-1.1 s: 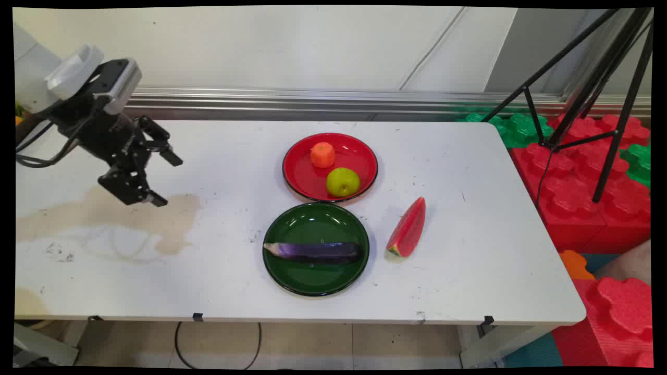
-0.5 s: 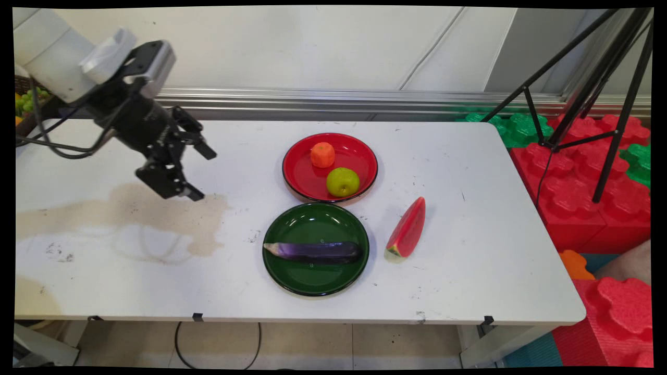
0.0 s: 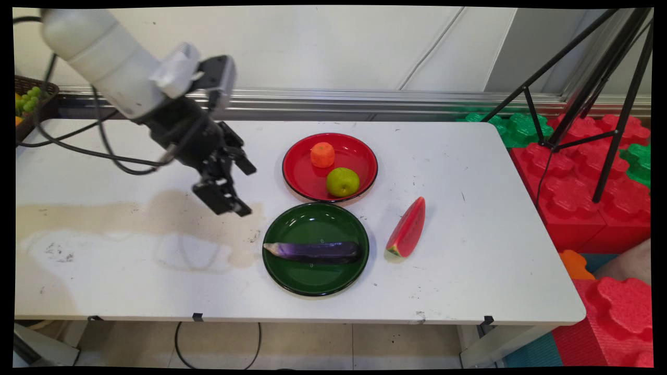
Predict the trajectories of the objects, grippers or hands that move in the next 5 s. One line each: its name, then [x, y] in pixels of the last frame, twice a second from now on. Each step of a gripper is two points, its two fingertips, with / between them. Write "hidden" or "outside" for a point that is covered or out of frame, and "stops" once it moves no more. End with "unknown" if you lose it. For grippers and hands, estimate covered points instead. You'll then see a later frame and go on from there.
purple eggplant: [314, 251] [314, 251] [314, 251] [314, 251] [314, 251] [314, 251] [320, 245] [315, 224] [294, 177] [264, 145] [241, 130]
black robot gripper: [248, 213]/[253, 171] [282, 235]/[282, 192] [294, 247]/[292, 205] [303, 258]/[301, 217] [312, 268]/[310, 229] [315, 269]/[313, 235] [315, 253]/[314, 235] [311, 230]/[312, 216] [292, 183]/[294, 170] [263, 151]/[266, 137] [245, 134]/[246, 121]

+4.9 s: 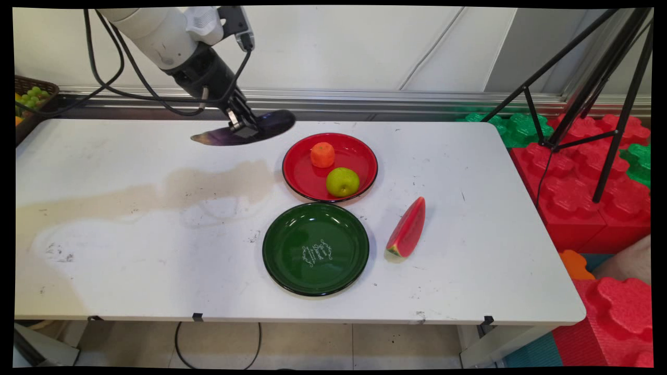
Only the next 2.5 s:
purple eggplant: [246, 130] [230, 130] [228, 146] [232, 159] [236, 167] [237, 170]
black robot gripper: [248, 134]/[250, 122] [237, 133]/[236, 121] [237, 148]/[235, 136] [242, 161]/[238, 151] [245, 169]/[240, 157] [247, 172]/[239, 155]

